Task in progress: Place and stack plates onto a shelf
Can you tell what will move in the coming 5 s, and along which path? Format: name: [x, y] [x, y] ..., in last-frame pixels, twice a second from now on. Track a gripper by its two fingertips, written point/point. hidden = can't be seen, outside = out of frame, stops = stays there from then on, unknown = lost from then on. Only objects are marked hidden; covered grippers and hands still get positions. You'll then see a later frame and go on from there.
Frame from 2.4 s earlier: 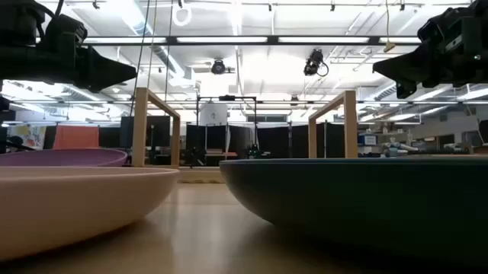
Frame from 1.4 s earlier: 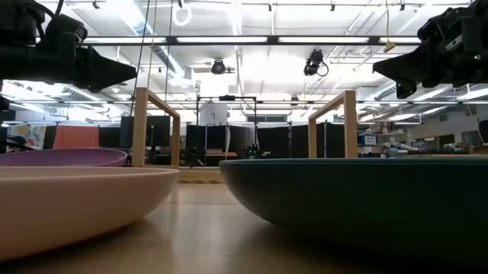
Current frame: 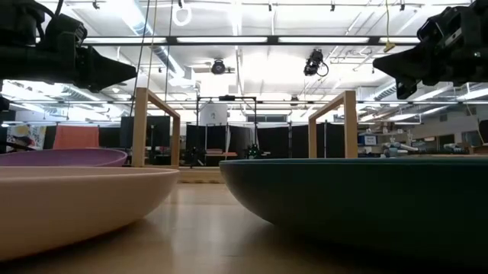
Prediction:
robot's right gripper: [372, 66]/[371, 67] [377, 38]/[370, 50] outside/[375, 17] [390, 69]/[391, 78] [398, 108]/[399, 113] [411, 133]/[410, 136] [420, 148]/[420, 150] [428, 160]/[427, 161] [436, 168]/[434, 168] stops

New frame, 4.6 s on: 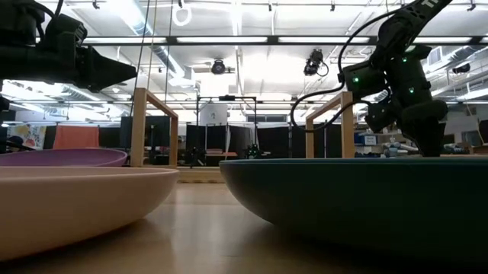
translucent orange plate: hidden hidden hidden hidden [396, 68] [329, 75] [283, 58] [259, 42] [255, 35] [252, 32] [251, 32]
robot's left gripper: [137, 76]/[136, 72] [137, 76]/[136, 72] [137, 76]/[136, 72] [137, 76]/[136, 72] [135, 50]/[133, 43] [140, 29]/[139, 20] [188, 21]/[191, 13] [219, 26]/[225, 23] [222, 31]/[229, 28] [220, 31]/[225, 29] [222, 31]/[222, 30]
robot's right gripper: [436, 168]/[436, 168] [439, 168]/[439, 168] [450, 144]/[450, 144] [424, 95]/[424, 95] [391, 67]/[391, 67] [342, 70]/[342, 70] [295, 54]/[295, 54] [287, 42]/[287, 42] [283, 37]/[283, 37] stops

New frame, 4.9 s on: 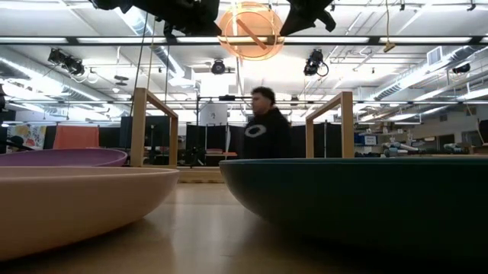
translucent orange plate: [251, 31] [251, 33] [251, 36] [245, 60] [222, 99] [220, 115] [217, 123] [214, 117] [206, 144] [201, 157] [200, 167]
robot's left gripper: [222, 31]/[222, 30] [221, 31]/[221, 31] [221, 34]/[221, 34] [217, 56]/[217, 56] [200, 92]/[200, 92] [196, 111]/[196, 111] [203, 101]/[203, 101] [209, 100]/[209, 100] [207, 131]/[207, 131] [202, 146]/[202, 146] [203, 147]/[202, 147]
robot's right gripper: [281, 35]/[281, 36] [277, 34]/[280, 36] [282, 30]/[289, 35] [311, 9]/[317, 16] [314, 16]/[319, 23] [309, 25]/[314, 31] stops

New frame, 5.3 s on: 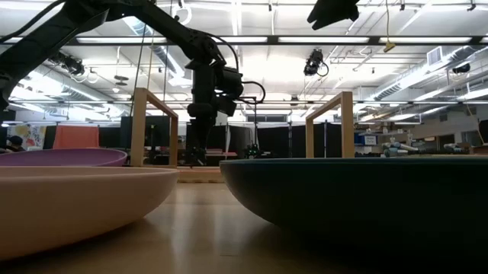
robot's left gripper: [204, 147]/[203, 147] [208, 146]/[206, 147] [225, 110]/[223, 110] [193, 52]/[191, 48] [137, 57]/[134, 53] [98, 102]/[93, 100] [84, 133]/[79, 133] [79, 144]/[74, 146] [80, 144]/[74, 146] [78, 145]/[74, 146] [75, 146]/[72, 145]

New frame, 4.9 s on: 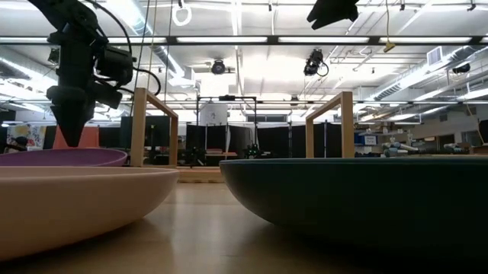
purple plate: [55, 163] [55, 163] [55, 163] [57, 163] [56, 161] [42, 146] [38, 56] [112, 25] [194, 44] [205, 59] [211, 62]
robot's left gripper: [75, 146]/[72, 145] [74, 150]/[69, 149] [73, 159]/[66, 159] [72, 159]/[67, 159] [74, 154]/[73, 154] [69, 135]/[68, 134] [62, 91]/[61, 89] [130, 47]/[130, 46] [175, 44]/[176, 43] [182, 54]/[182, 54] [187, 58]/[188, 58]
robot's right gripper: [307, 22]/[312, 29] [307, 22]/[312, 29] [307, 22]/[312, 29] [307, 22]/[312, 29] [307, 22]/[312, 29] [307, 22]/[312, 29] [307, 22]/[312, 29] [305, 19]/[310, 27] [283, 22]/[289, 30] [251, 27]/[258, 35] [242, 46]/[251, 51]

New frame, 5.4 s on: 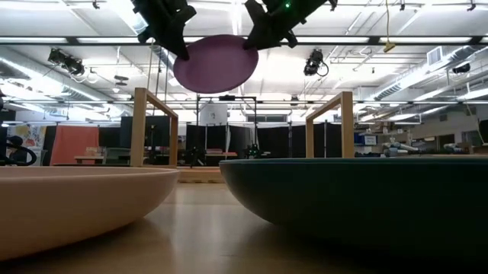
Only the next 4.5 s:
purple plate: [216, 64] [218, 64] [222, 65] [235, 76] [259, 102] [267, 133] [272, 149] [276, 151] [277, 151] hidden
robot's right gripper: [244, 49]/[248, 51] [248, 52]/[249, 52] [249, 52]/[250, 53] [262, 69]/[263, 69] [281, 91]/[281, 91] [282, 120]/[283, 120] [284, 138]/[284, 138] [287, 138]/[288, 138] stops

